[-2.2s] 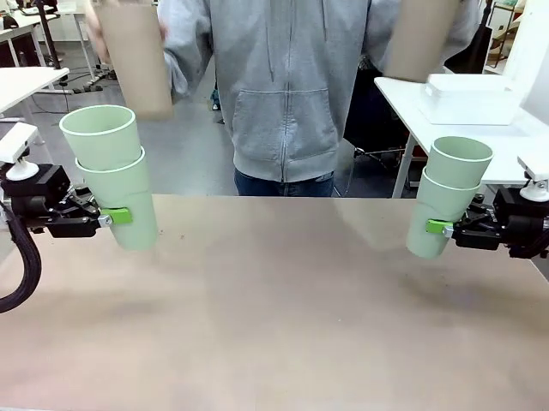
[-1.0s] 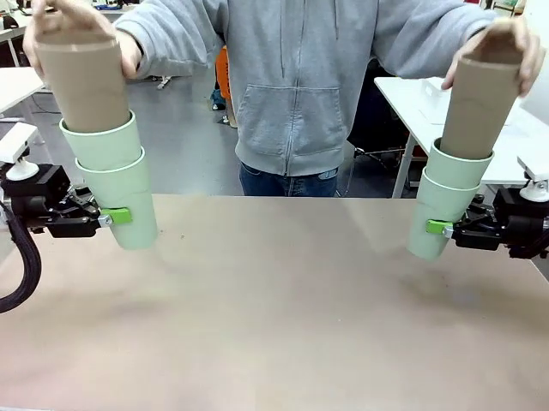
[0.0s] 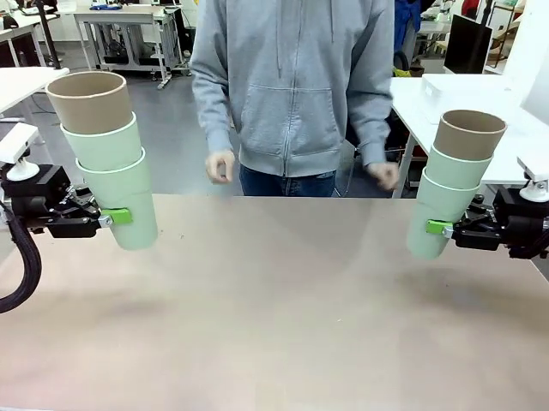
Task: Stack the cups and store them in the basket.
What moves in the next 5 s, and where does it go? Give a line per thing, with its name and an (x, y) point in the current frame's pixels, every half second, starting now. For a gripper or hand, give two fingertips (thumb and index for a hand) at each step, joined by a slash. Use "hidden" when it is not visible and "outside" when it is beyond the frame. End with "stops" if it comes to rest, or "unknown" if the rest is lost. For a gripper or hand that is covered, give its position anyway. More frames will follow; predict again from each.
hand on the left: (229, 178)/(220, 182) (238, 188)/(232, 193) (236, 191)/(228, 195) (233, 193)/(224, 197) (225, 193)/(216, 196) (239, 193)/(231, 197) (263, 192)/(256, 197) (310, 179)/(304, 184) (368, 149)/(362, 155) (418, 114)/(413, 124) (448, 100)/(446, 110)
hand on the right: (376, 176)/(387, 187) (335, 186)/(340, 189) (335, 186)/(339, 190) (335, 187)/(338, 190) (330, 182)/(334, 185) (333, 163)/(336, 167) (333, 149)/(335, 154) outside outside outside outside

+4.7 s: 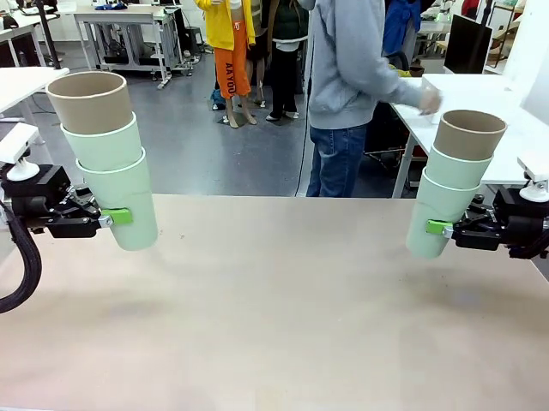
white plastic basket: (468, 99) (463, 100) (457, 100) (451, 94) (444, 78) (439, 84) (417, 98) (371, 123) (330, 149) (307, 177) (291, 206)
hand on the left: (438, 100)/(434, 111) (454, 99)/(454, 109) (471, 98)/(474, 106) (477, 89)/(482, 97) (468, 67)/(470, 78) (453, 69)/(455, 81) (412, 81)/(413, 93) (330, 105)/(329, 119) (258, 129)/(257, 143) (225, 150)/(228, 161) (200, 175)/(206, 184)
hand on the right: outside outside outside outside (433, 48)/(431, 57) (438, 52)/(429, 59) (433, 65)/(420, 72) (415, 90)/(401, 98) (399, 116)/(384, 126) (387, 146)/(375, 159) (382, 176)/(370, 190)

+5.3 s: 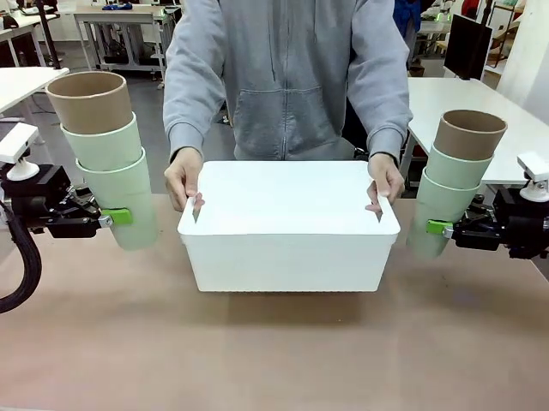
brown cup: (460, 160) (460, 160) (460, 160) (460, 160) (461, 157) (435, 155) (367, 162) (309, 173) (296, 199) (282, 224) (276, 239)
green cup: (449, 187) (449, 187) (449, 187) (449, 187) (450, 183) (430, 180) (376, 186) (331, 195) (320, 217) (309, 239) (304, 251)
green cup: (438, 214) (438, 214) (438, 214) (438, 214) (440, 211) (426, 208) (387, 212) (354, 218) (346, 236) (338, 254) (334, 264)
white plastic basket: (288, 225) (297, 229) (296, 234) (293, 235) (288, 232) (287, 230) stops
hand on the left: (191, 193)/(200, 203) (199, 197)/(208, 205) (196, 200)/(205, 208) (196, 193)/(203, 202) (202, 176)/(200, 189) (206, 168)/(196, 188) (206, 167)/(196, 187) (205, 166)/(196, 187) (207, 168)/(198, 187) (209, 169)/(199, 188) (210, 172)/(199, 191)
hand on the right: (384, 193)/(371, 207) (393, 199)/(377, 212) (394, 205)/(379, 218) (394, 218)/(376, 229) (390, 235)/(371, 241) (390, 239)/(370, 243) (393, 239)/(373, 242) (395, 239)/(376, 242) (394, 240)/(375, 243) stops
robot's right gripper: (421, 205)/(425, 224) (421, 205)/(425, 224) (421, 205)/(425, 224) (421, 205)/(425, 224) (421, 205)/(425, 225) (430, 178)/(431, 197) (389, 167)/(382, 189) (341, 216)/(330, 243) (333, 240)/(323, 267) (323, 255)/(314, 284) (311, 253)/(302, 283)

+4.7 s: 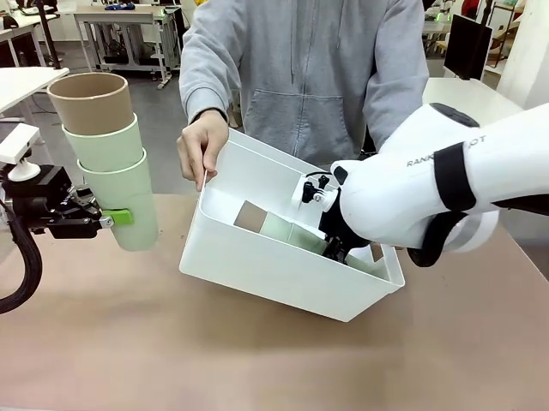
brown cup: (102, 133) (102, 133) (102, 133) (102, 133) (102, 133) (102, 133) (102, 133) (102, 133) (102, 133) (103, 134) (112, 71)
green cup: (113, 167) (113, 167) (113, 167) (113, 167) (113, 167) (113, 167) (113, 167) (113, 167) (113, 167) (114, 169) (115, 111)
green cup: (124, 201) (124, 201) (124, 201) (124, 201) (124, 201) (124, 201) (124, 201) (124, 201) (124, 201) (124, 203) (118, 154)
brown cup: (276, 235) (276, 241) (276, 248) (278, 250) (280, 250) (281, 241) (281, 242) (280, 244) (280, 246) (243, 266) (238, 269)
green cup: (305, 247) (304, 253) (303, 259) (304, 259) (305, 258) (309, 244) (308, 243) (307, 243) (306, 242) (268, 260) (263, 264)
green cup: (335, 261) (333, 267) (331, 272) (331, 270) (331, 265) (335, 247) (335, 245) (334, 242) (333, 239) (293, 254) (289, 259)
white plastic basket: (289, 228) (289, 228) (288, 228) (291, 226) (295, 224) (299, 217) (300, 216) (300, 215) (300, 215) (298, 222) (295, 225)
hand on the left: (210, 170)/(200, 188) (210, 174)/(199, 193) (209, 179)/(198, 198) (207, 179)/(202, 193) (203, 178)/(207, 186) (195, 183)/(204, 187) (193, 189)/(204, 196) (192, 195)/(204, 204) (190, 200)/(204, 212) (190, 222)/(204, 232) (184, 223)/(200, 234)
hand on the right: (393, 241)/(374, 245) (393, 245)/(375, 242) (393, 248)/(376, 239) (399, 239)/(381, 234) (406, 228)/(388, 227) (413, 194)/(396, 200) (409, 184)/(395, 191) (405, 174)/(393, 182) (401, 164)/(392, 173) (392, 164)/(385, 173) (392, 168)/(384, 176)
robot's left gripper: (132, 216)/(146, 187) (132, 216)/(146, 187) (132, 216)/(146, 187) (133, 216)/(146, 187) (133, 216)/(146, 187) (133, 216)/(146, 187) (133, 216)/(146, 187) (133, 216)/(146, 187) (133, 216)/(146, 187) (133, 216)/(146, 187) (128, 172)/(137, 145)
robot's right gripper: (319, 256)/(310, 284) (310, 251)/(300, 282) (316, 240)/(308, 272) (365, 207)/(363, 238) (474, 117)/(481, 140) (540, 132)/outside stops

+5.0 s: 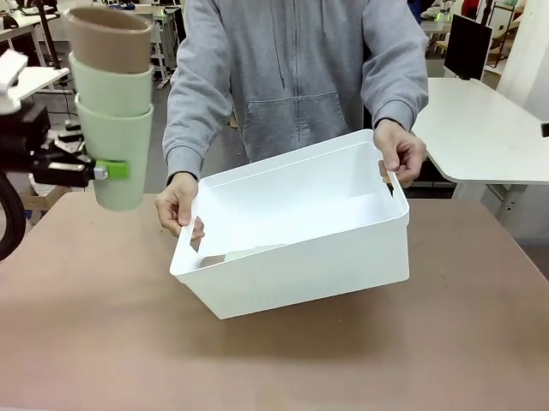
brown cup: (112, 71) (226, 81) (275, 134) (292, 164) (309, 194) (305, 200) (300, 207) (297, 213) (299, 218) (303, 215) (305, 206)
green cup: (115, 111) (204, 115) (245, 152) (263, 179) (280, 205) (276, 211) (273, 217) (270, 222) (272, 225) (275, 221) (277, 207)
green cup: (118, 154) (179, 149) (215, 170) (233, 193) (250, 215) (248, 221) (246, 227) (244, 232) (244, 233) (245, 226) (244, 207)
brown cup: (238, 269) (235, 273) (232, 273) (231, 271) (229, 269) (231, 267) (233, 266) (235, 264) (236, 262) (240, 252) (239, 234)
green cup: (263, 264) (261, 268) (258, 268) (256, 266) (255, 264) (257, 263) (258, 261) (260, 260) (262, 257) (266, 248) (266, 235)
green cup: (289, 259) (287, 263) (285, 263) (283, 261) (281, 259) (283, 258) (285, 257) (287, 255) (289, 252) (293, 247) hidden
white plastic basket: (295, 225) (293, 229) (290, 230) (287, 229) (284, 227) (285, 226) (287, 224) (289, 223) (290, 221) (296, 216) (297, 206)
hand on the left: (184, 223)/(200, 234) (182, 226)/(197, 237) (178, 226)/(194, 237) (176, 224)/(191, 233) (174, 223)/(189, 229) (177, 221)/(191, 229) (179, 219)/(194, 228) (181, 217)/(196, 227) (184, 213)/(199, 224) (189, 200)/(202, 212) (190, 168)/(201, 183)
hand on the right: (392, 168)/(384, 176) (392, 175)/(385, 183) (391, 177)/(383, 187) (387, 176)/(380, 185) (383, 175)/(377, 183) (383, 174)/(377, 183) (383, 174)/(377, 183) (383, 173)/(377, 182) (386, 170)/(379, 179) (395, 171)/(386, 179) (407, 176)/(393, 185)
robot's left gripper: (128, 172)/(137, 145) (194, 170)/(193, 139) (235, 189)/(232, 161) (256, 212)/(251, 186) (264, 232)/(259, 205) (269, 238)/(264, 212) (274, 240)/(268, 212) (269, 230)/(263, 202) (236, 204)/(235, 176) (157, 141)/(168, 119) (91, 126)/(107, 108)

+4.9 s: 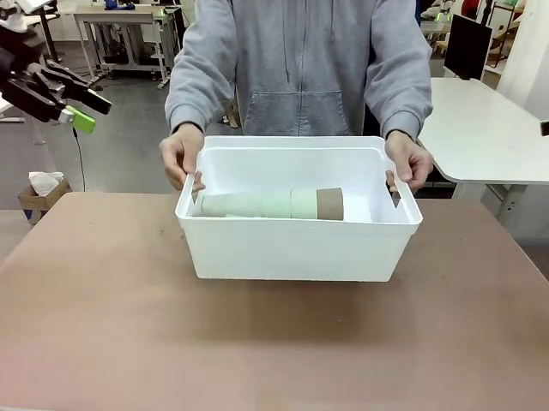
brown cup: (305, 208) (308, 197) (311, 184) (311, 167) (309, 155) (326, 150) (371, 132) hidden hidden hidden hidden
green cup: (276, 209) (280, 197) (284, 185) (287, 168) (288, 157) (307, 154) (358, 138) hidden hidden hidden hidden
green cup: (243, 210) (247, 198) (251, 186) (258, 170) (264, 159) (288, 158) (345, 143) hidden hidden hidden hidden
white plastic basket: (296, 208) (299, 198) (303, 185) (305, 168) (309, 157) (328, 150) (372, 132) (413, 109) (445, 89) (462, 90) (470, 103)
hand on the left: (190, 171)/(201, 186) (191, 155)/(202, 171) (199, 143)/(210, 160) (214, 132)/(223, 146) (231, 129)/(238, 141) (259, 131)/(264, 143) (330, 122)/(330, 132) (401, 105)/(398, 112) (459, 85)/(454, 92) (487, 85)/(483, 92) (499, 98)/(493, 106)
hand on the right: (406, 178)/(392, 187) (411, 166)/(397, 176) (410, 149)/(396, 162) (397, 135)/(385, 147) (383, 126)/(373, 137) (389, 113)/(377, 123) (418, 92)/(405, 103) (434, 71)/(423, 83) (439, 54)/(430, 65) (450, 57)/(442, 66) (458, 71)/(449, 78)

